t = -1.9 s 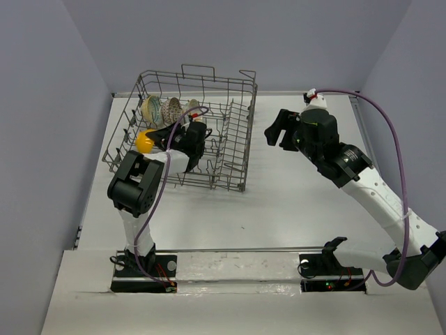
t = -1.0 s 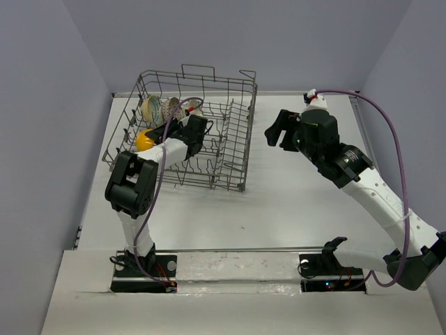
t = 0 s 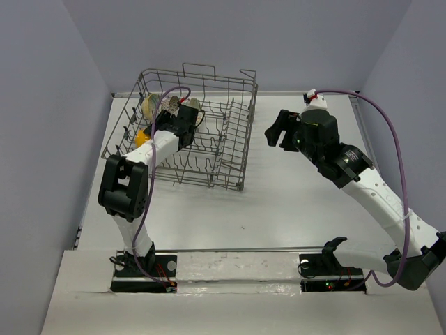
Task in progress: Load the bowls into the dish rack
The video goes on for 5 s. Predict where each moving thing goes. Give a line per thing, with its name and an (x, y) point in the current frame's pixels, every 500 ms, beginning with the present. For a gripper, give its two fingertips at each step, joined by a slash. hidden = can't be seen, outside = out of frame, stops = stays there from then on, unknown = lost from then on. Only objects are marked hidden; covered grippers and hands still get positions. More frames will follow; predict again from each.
pale green bowl: hidden hidden hidden (302, 130) (302, 130) (302, 130) (302, 130) (302, 130) (303, 129) (304, 135) (286, 117)
robot's left gripper: (146, 132)/(155, 138) (146, 132)/(159, 138) (151, 106)/(167, 109) (167, 89)/(197, 90) (154, 111)/(183, 106) (144, 116)/(172, 109) (146, 117)/(174, 110) (151, 117)/(178, 111) (153, 118)/(180, 112) (161, 113)/(188, 109) (177, 92)/(205, 90)
robot's right gripper: (266, 131)/(285, 134) (266, 131)/(285, 134) (269, 130)/(287, 132) (297, 117)/(319, 125) (325, 120)/(341, 131) (315, 133)/(325, 141) (314, 131)/(323, 139) (312, 132)/(318, 138) (312, 136)/(314, 137) (312, 143)/(312, 143) (301, 118)/(301, 118)

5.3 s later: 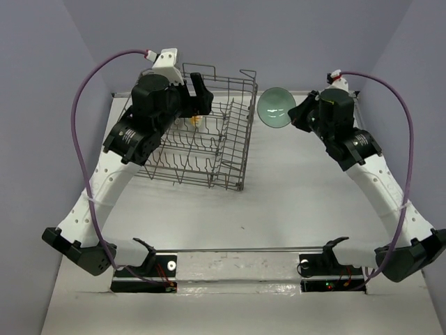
pale green bowl: (277, 107) (245, 118) (227, 119) (223, 117) (219, 117) (214, 119) (209, 120) hidden hidden (158, 125) (166, 131)
robot's left gripper: (187, 95)/(212, 95) (202, 115)/(222, 115) (198, 115)/(212, 115) (198, 116)/(209, 116) (199, 117)/(208, 117) (202, 118)/(202, 118) (189, 111)/(190, 111) (151, 104)/(151, 104) (146, 120)/(146, 120) (152, 120)/(153, 121) (161, 126)/(162, 126)
robot's right gripper: (288, 111)/(288, 111) (259, 117)/(259, 117) (243, 117)/(243, 117) (237, 116)/(237, 116) (234, 115)/(234, 115) (232, 116)/(232, 116) (225, 111)/(238, 110) (239, 116)/(253, 116) (245, 124)/(259, 124) (246, 129)/(259, 129) (247, 130)/(261, 129)

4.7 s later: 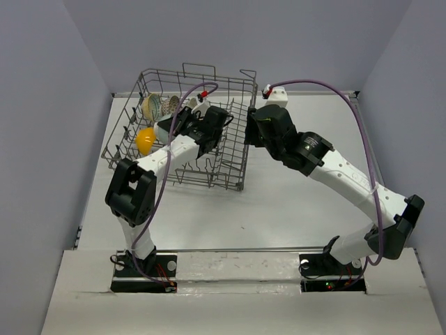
pale green bowl: (164, 129) (167, 132) (168, 135) (169, 136) (169, 138) (168, 138) (166, 139) (168, 140) (170, 143) stops
robot's left gripper: (159, 124)/(160, 124) (162, 126)/(163, 127) (164, 128)/(164, 128) (165, 130)/(165, 130) (166, 131)/(166, 131) (165, 132)/(166, 132) (161, 131)/(161, 132) (166, 133)/(166, 133) (167, 135)/(168, 135) (166, 134)/(169, 140) (165, 133)/(169, 141)
robot's right gripper: (246, 129)/(260, 129) (248, 130)/(261, 129) (249, 130)/(262, 130) (250, 132)/(264, 131) (254, 130)/(267, 130) (254, 131)/(268, 131) (255, 131)/(269, 131) stops

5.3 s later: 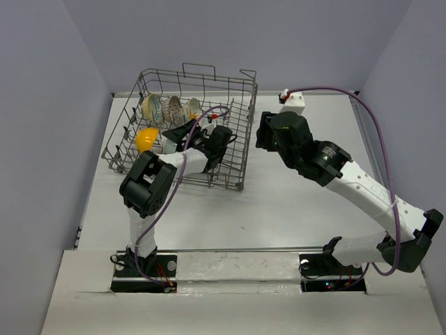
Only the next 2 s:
robot's left gripper: (164, 132)/(170, 143) (165, 130)/(173, 140) (171, 130)/(183, 140) (173, 123)/(188, 132) (167, 112)/(192, 116)

